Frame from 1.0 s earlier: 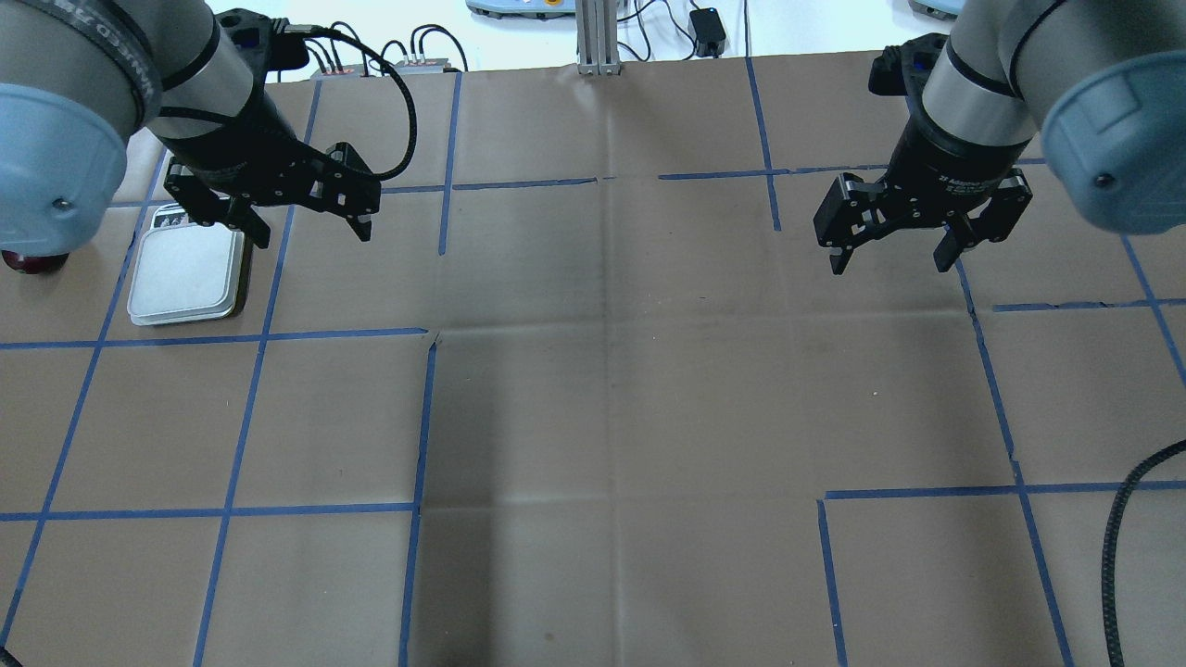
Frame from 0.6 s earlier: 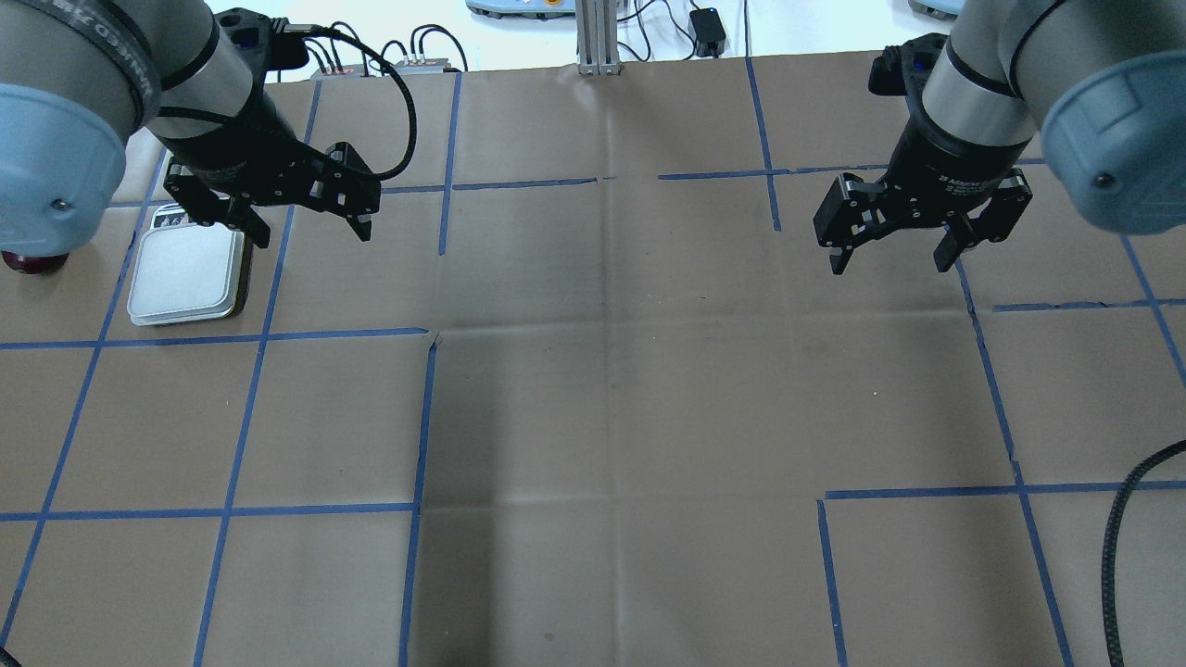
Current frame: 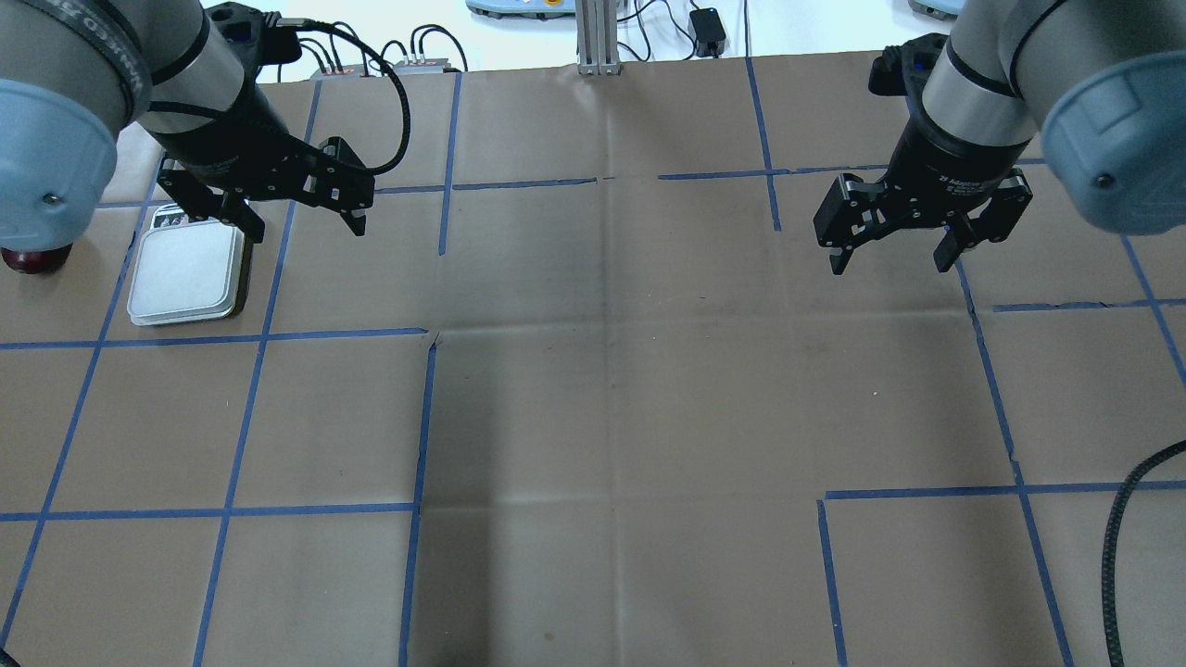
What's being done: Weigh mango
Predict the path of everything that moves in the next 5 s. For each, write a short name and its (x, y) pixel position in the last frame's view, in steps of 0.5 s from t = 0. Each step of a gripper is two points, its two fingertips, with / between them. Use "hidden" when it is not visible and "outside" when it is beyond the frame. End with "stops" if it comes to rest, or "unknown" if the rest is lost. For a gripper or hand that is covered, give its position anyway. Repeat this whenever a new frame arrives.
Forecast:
dark red mango: (35, 239) (35, 239) (35, 239) (35, 239) (35, 239) (35, 239) (35, 239) (35, 239) (34, 236) (6, 218) (33, 203)
robot's left gripper: (266, 236)/(358, 229) (184, 215)/(271, 206) (44, 201)/(126, 194) outside outside outside outside/(32, 211) (17, 232)/(68, 231) (25, 237)/(69, 236) outside/(38, 218) (30, 206)/(71, 200)

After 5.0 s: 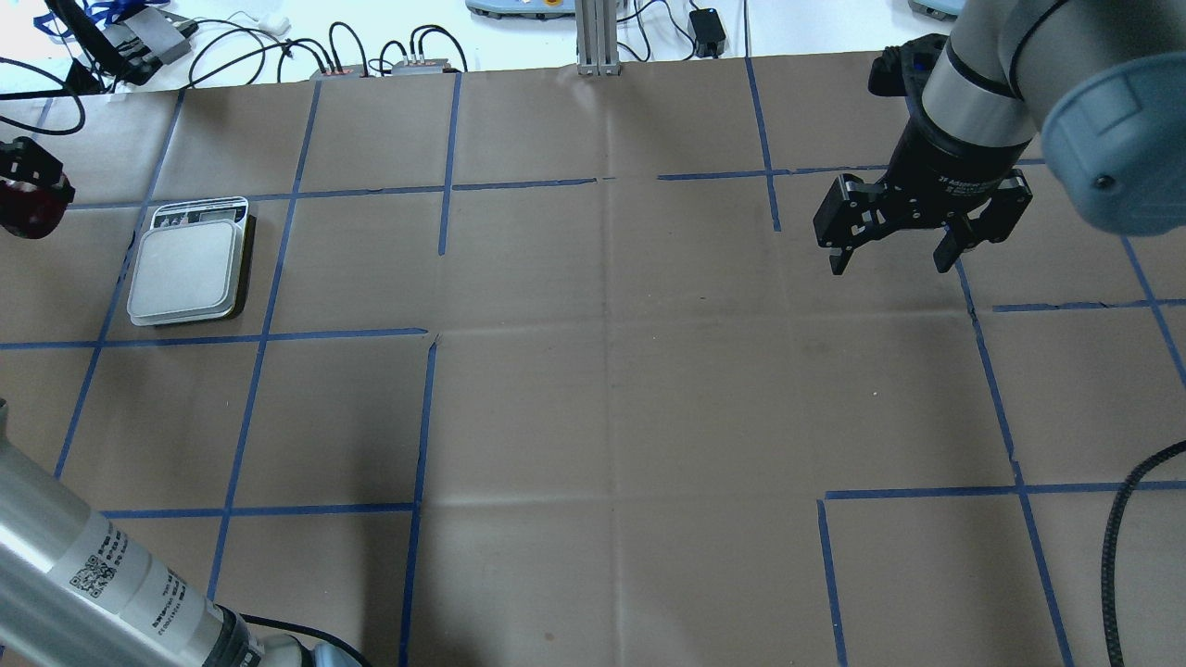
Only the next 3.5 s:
dark red mango: (30, 202) (137, 222) (156, 235) (164, 246) stops
robot's left gripper: (26, 205)/(67, 199) (130, 228)/(172, 218) (167, 252)/(206, 244) (140, 243)/(194, 234) (104, 210)/(173, 195) (183, 223)/(262, 202) (279, 233)/(364, 211) (281, 234)/(370, 212)

